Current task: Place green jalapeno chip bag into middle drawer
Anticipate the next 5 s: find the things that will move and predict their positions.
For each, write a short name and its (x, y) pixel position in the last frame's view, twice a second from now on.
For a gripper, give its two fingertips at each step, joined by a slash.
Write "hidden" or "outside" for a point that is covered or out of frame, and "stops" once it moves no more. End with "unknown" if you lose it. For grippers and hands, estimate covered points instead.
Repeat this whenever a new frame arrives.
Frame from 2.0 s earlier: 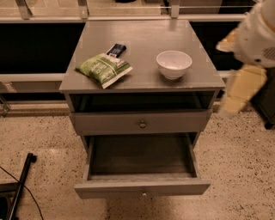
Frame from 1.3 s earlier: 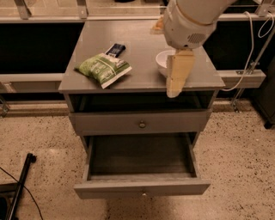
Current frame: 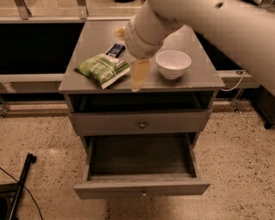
green jalapeno chip bag: (104, 70) (104, 70) (103, 70) (101, 69) (99, 66) (104, 66) (118, 70) (131, 77) (144, 85) (145, 92) (142, 99)
robot gripper with yellow fingers: (113, 34)/(135, 90) (107, 41)/(125, 89) (100, 50)/(113, 86) (96, 59)/(103, 83) (96, 65)/(100, 79) (102, 66)/(103, 73) (113, 64)/(115, 69) (127, 69)/(129, 74) (142, 78)/(144, 83) (149, 91)/(151, 97) (150, 105)/(153, 111)

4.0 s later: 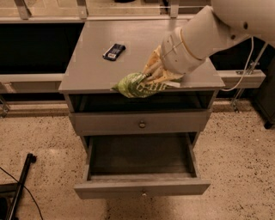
green jalapeno chip bag: (144, 85) (145, 92) (142, 99) (139, 106) (141, 113) (142, 122) (143, 125) (144, 127) (145, 129) (150, 134) (155, 141)
robot gripper with yellow fingers: (142, 78)/(144, 83) (149, 91)/(151, 97) (150, 105)/(153, 111) (150, 118)/(153, 124) (152, 127)/(155, 133) (152, 132)/(155, 137) (153, 134)/(156, 140) (154, 137)/(157, 142) (154, 140)/(157, 145) (160, 144)/(162, 150) (165, 150)/(166, 155)

